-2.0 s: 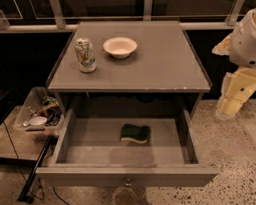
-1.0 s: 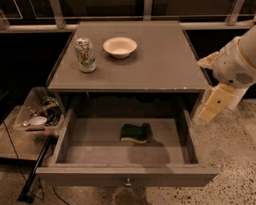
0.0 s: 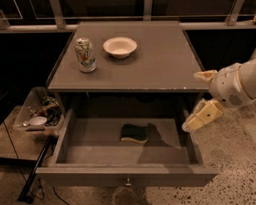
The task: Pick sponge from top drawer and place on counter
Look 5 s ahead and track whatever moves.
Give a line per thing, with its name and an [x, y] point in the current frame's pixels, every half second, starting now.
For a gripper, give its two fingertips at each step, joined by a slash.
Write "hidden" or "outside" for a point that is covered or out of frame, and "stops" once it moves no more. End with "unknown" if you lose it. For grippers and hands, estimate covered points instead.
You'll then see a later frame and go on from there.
robot gripper: [194, 75]/[185, 128] [176, 92]/[168, 144] [167, 105]/[157, 155] [163, 111]/[151, 159] [163, 106]/[148, 153] [161, 107]/[147, 153] [158, 109]/[144, 154] [152, 106]/[139, 150] [147, 106]/[137, 149] [144, 108]/[137, 151] [143, 111]/[137, 154]

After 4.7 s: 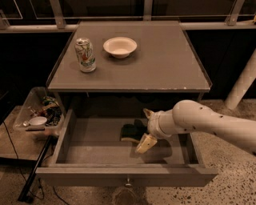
green and yellow sponge: [134, 134] [134, 134] [134, 134] [134, 134] [133, 135] [132, 136] [132, 135] [134, 135] [140, 131] [146, 124] [150, 109]
robot gripper: [144, 109]/[137, 152] [143, 112]/[137, 154] [142, 115]/[136, 154] [140, 118]/[134, 152] [138, 123]/[133, 149] [137, 126]/[133, 146] [137, 126]/[133, 145] [139, 126]/[136, 145] [145, 122]/[142, 141] [150, 115]/[147, 135] [154, 100]/[152, 121]

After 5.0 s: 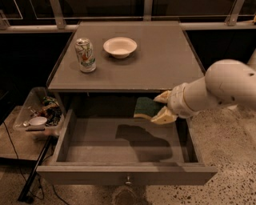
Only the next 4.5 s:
green and yellow sponge: [150, 109] [156, 95] [154, 83] [148, 73] [142, 62] [142, 59] [147, 60] [151, 62] [150, 63] [150, 64]
robot gripper: [154, 100]/[152, 121] [161, 84]/[159, 107] [159, 72]/[157, 95] [153, 62]/[152, 84] [146, 51]/[146, 73] [147, 49]/[146, 68] [152, 51]/[151, 68] [155, 54]/[154, 70] [155, 54]/[154, 71] [154, 55]/[154, 73]

